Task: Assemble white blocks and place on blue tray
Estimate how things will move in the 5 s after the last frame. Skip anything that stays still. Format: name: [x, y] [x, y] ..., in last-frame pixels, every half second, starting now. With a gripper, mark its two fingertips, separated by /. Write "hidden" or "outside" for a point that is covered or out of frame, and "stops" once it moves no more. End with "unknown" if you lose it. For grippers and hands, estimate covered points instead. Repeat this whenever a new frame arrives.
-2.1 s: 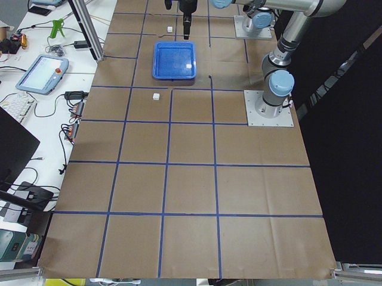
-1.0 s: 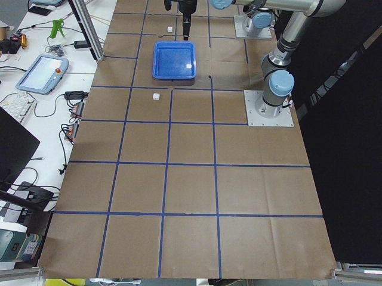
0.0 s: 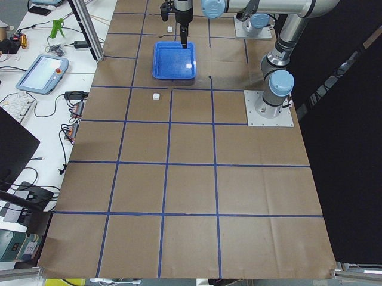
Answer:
white block: [156, 97] [156, 97] [156, 97] [156, 97] [156, 97] [156, 97] [158, 90] [159, 82] [161, 75] [166, 65] [170, 61]
robot's left gripper: [185, 48]/[186, 35] [176, 58]/[182, 46] [156, 68]/[170, 61] [147, 84]/[162, 83] [147, 91]/[161, 92] [150, 95]/[164, 96] [154, 96]/[161, 96] [156, 89]/[161, 89] [162, 70]/[167, 70] [168, 61]/[173, 61] [168, 60]/[173, 60]
robot's right gripper: outside outside outside [170, 9]/[157, 8] [171, 21]/[159, 20] [174, 28]/[162, 27] [175, 29]/[164, 29] [174, 30]/[165, 29] [173, 30]/[167, 30] [172, 30]/[167, 30] [171, 25]/[166, 25]

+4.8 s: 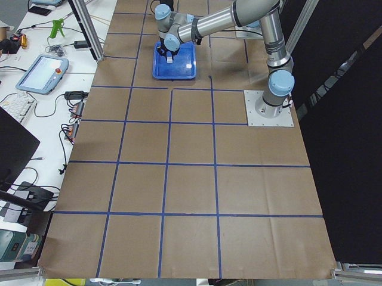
white block: hidden hidden hidden hidden hidden hidden hidden [169, 48] [170, 52] [171, 55] [171, 57]
robot's left gripper: [168, 60]/[173, 60] [169, 62]/[174, 62] [168, 62]/[176, 61] [165, 59]/[178, 58] [165, 53]/[179, 52] [165, 45]/[180, 43] [171, 46]/[186, 40] [176, 50]/[187, 41] [180, 50]/[186, 38] [178, 51]/[181, 39] [180, 50]/[181, 38]
robot's right gripper: [171, 28]/[167, 28] [172, 19]/[167, 19] [175, 15]/[170, 14] [177, 19]/[172, 19] [178, 22]/[173, 22] [177, 26]/[172, 25] [174, 39]/[169, 38] [174, 50]/[169, 49] [175, 53]/[169, 53] [174, 57]/[169, 56] [174, 58]/[169, 58]

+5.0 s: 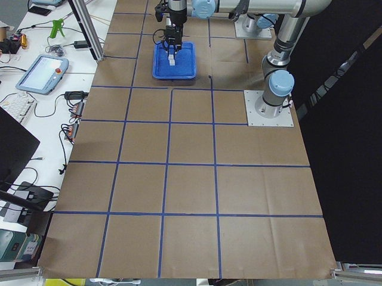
robot's left gripper: [180, 49]/[181, 38] [179, 51]/[180, 40] [178, 49]/[179, 37] [172, 47]/[174, 35] [172, 47]/[174, 36] stops
robot's right gripper: [174, 58]/[169, 58] [174, 58]/[169, 58] [174, 59]/[169, 59] [175, 60]/[170, 59] [175, 60]/[170, 59] [175, 60]/[170, 59] [175, 60]/[170, 59] [176, 60]/[170, 59] [176, 59]/[168, 58] [177, 50]/[164, 48] [178, 35]/[166, 32]

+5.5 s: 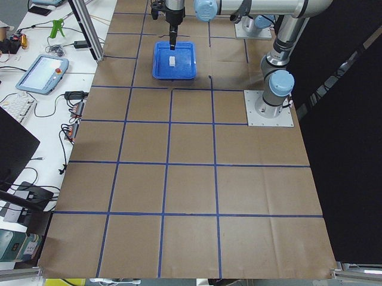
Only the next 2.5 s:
robot's right gripper: [178, 19]/[169, 14] [175, 1]/outside outside outside outside outside

